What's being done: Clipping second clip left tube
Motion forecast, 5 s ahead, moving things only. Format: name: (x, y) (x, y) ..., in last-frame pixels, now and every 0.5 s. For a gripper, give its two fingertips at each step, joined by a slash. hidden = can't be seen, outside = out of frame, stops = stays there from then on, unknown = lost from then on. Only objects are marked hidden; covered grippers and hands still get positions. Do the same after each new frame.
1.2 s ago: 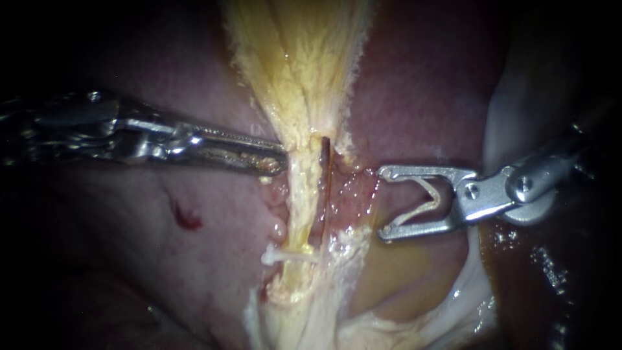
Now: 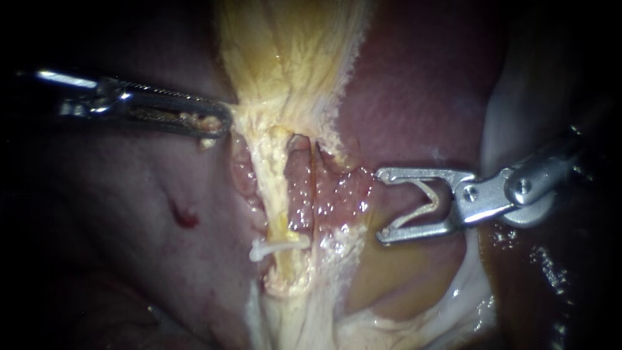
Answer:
white surgical clip: (414, 204) (389, 212) (351, 223) (329, 227) (327, 223) (318, 227) (293, 238) (272, 250) (265, 266) (261, 284) (257, 285)
white surgical clip: (279, 247) (279, 247) (279, 247) (279, 247) (279, 247) (279, 247) (276, 250) (270, 255) (264, 265) (259, 278) (257, 283)
yellow gallbladder with duct: (288, 93) (288, 93) (288, 93) (288, 93) (288, 93) (288, 93) (287, 94) (285, 96) (284, 99) (282, 103) (282, 106)
right gripper: (377, 175)/(379, 238) (351, 182)/(353, 246) (317, 196)/(315, 258) (295, 203)/(293, 261) (295, 199)/(291, 253) (288, 204)/(283, 257) (260, 216)/(261, 269) (234, 229)/(240, 281) (225, 245)/(230, 299) (220, 264)/(228, 319) (216, 275)/(224, 312)

